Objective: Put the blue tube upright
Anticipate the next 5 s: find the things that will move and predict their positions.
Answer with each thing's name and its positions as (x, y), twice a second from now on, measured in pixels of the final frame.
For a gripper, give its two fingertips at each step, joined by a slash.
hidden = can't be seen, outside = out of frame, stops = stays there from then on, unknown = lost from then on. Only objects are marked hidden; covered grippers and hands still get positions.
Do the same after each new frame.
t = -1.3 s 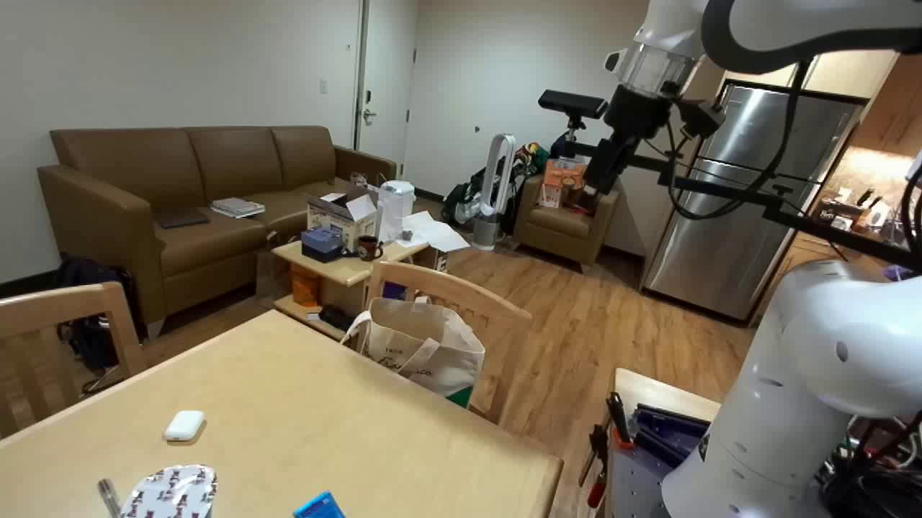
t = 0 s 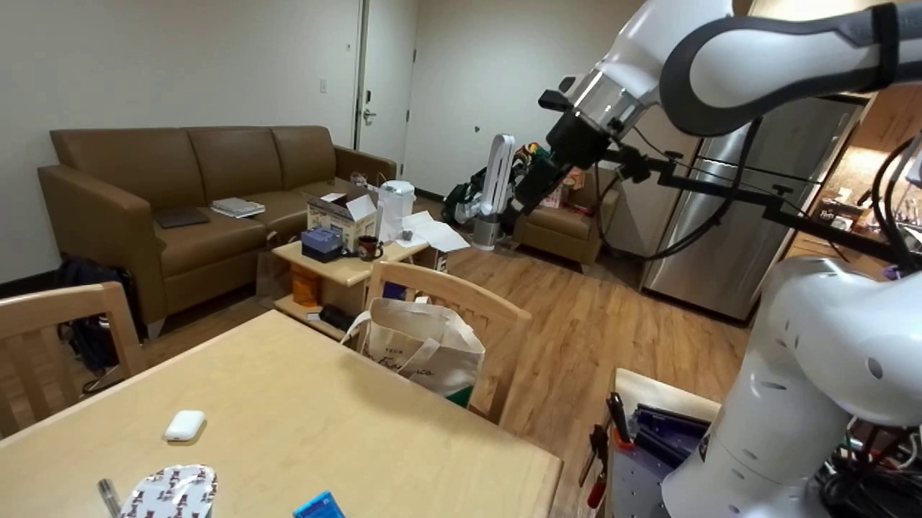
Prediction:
gripper: (523, 213)/(506, 221) (461, 274)/(444, 281) (442, 306)/(420, 312) (413, 396)/(381, 418) (425, 411)/(389, 445) (403, 452)/(361, 500) (400, 463)/(347, 511) (373, 497)/outside (380, 481)/outside (350, 492)/outside (350, 488)/outside

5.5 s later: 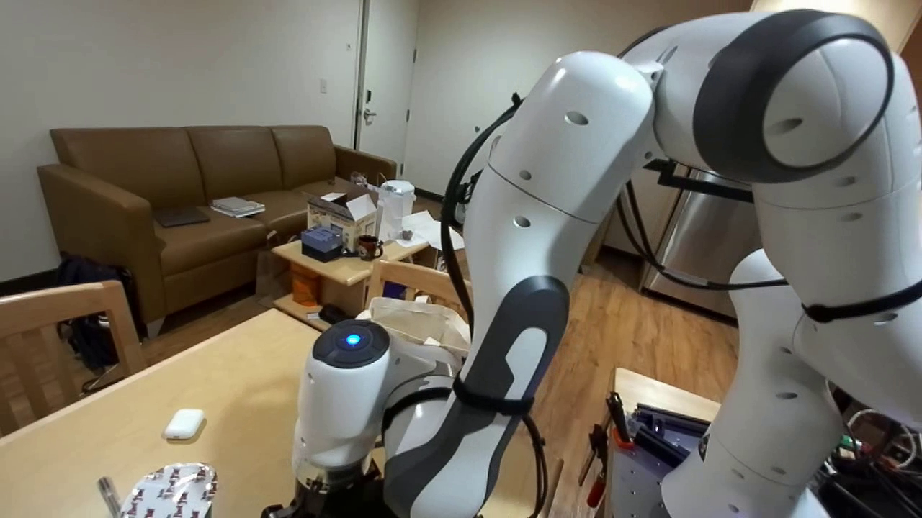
gripper: outside (359, 509)/outside outside (341, 494)/(329, 504) (327, 445)/(317, 454) (356, 454)/(346, 463) (359, 491)/(334, 516) (338, 489)/outside outside outside (388, 500)/outside

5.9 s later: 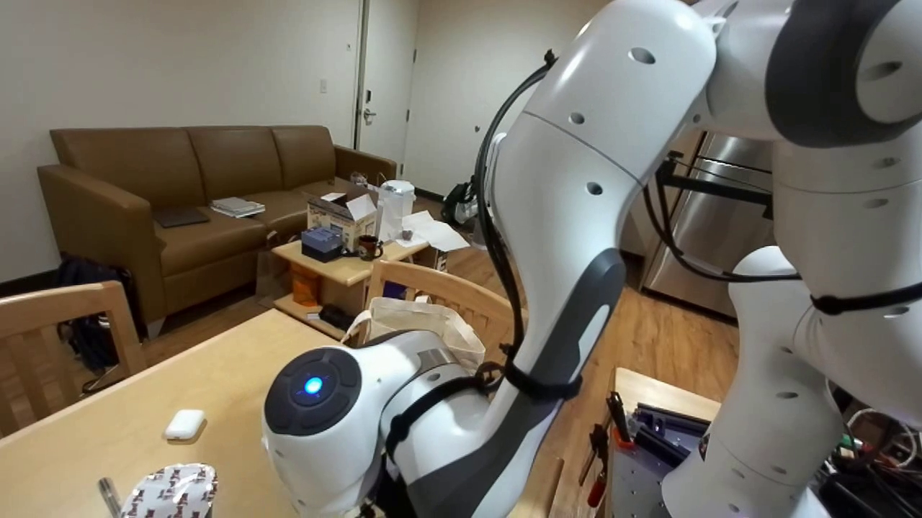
blue tube: hidden hidden hidden hidden hidden hidden (371, 481) (350, 450) hidden hidden hidden
gripper: (355, 498)/outside (325, 512)/outside outside outside (322, 511)/outside outside (323, 462)/(323, 463) (306, 416)/(306, 417) (289, 405)/(288, 406) (298, 462)/(296, 463) (299, 446)/(298, 447)

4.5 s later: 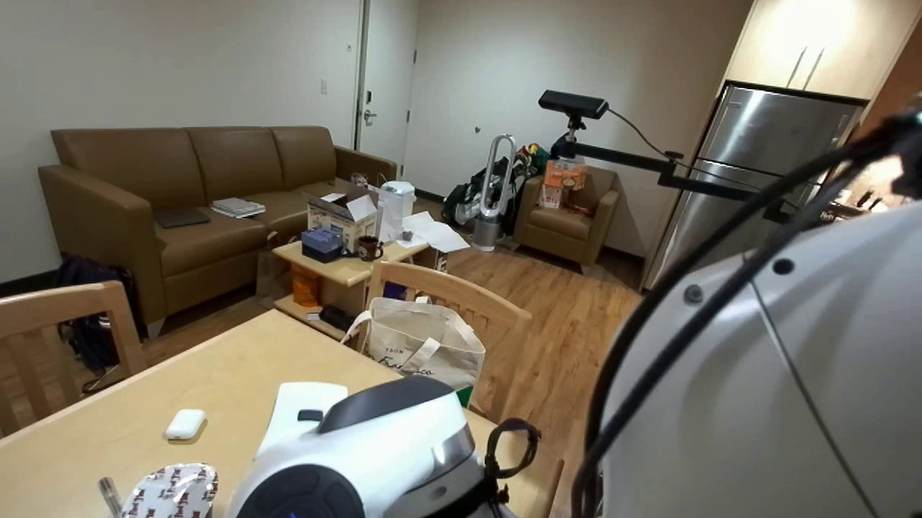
blue tube: hidden hidden hidden hidden (326, 478) (334, 474) (347, 469) (340, 423) (331, 408) (329, 434) (324, 444)
gripper: (299, 459)/(298, 460) (299, 447)/(298, 448) (314, 462)/(313, 463) (289, 411)/(288, 412) (295, 407)/(294, 408) (305, 421)/(304, 421) (316, 426)/(315, 426) (336, 385)/(334, 385) (329, 357)/(328, 357) (327, 395)/(326, 395) (329, 413)/(307, 414)

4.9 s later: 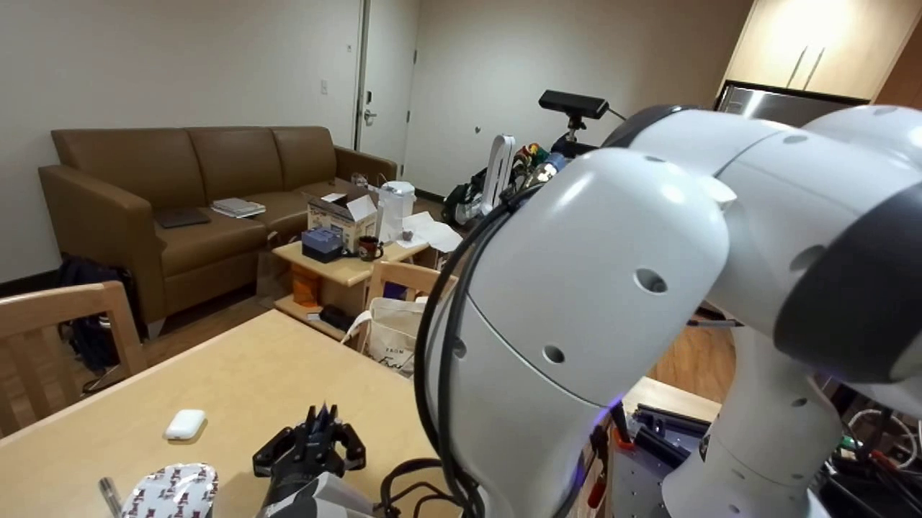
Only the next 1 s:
gripper: (330, 409)/(313, 410) (335, 389)/(287, 391) (333, 364)/(271, 371)

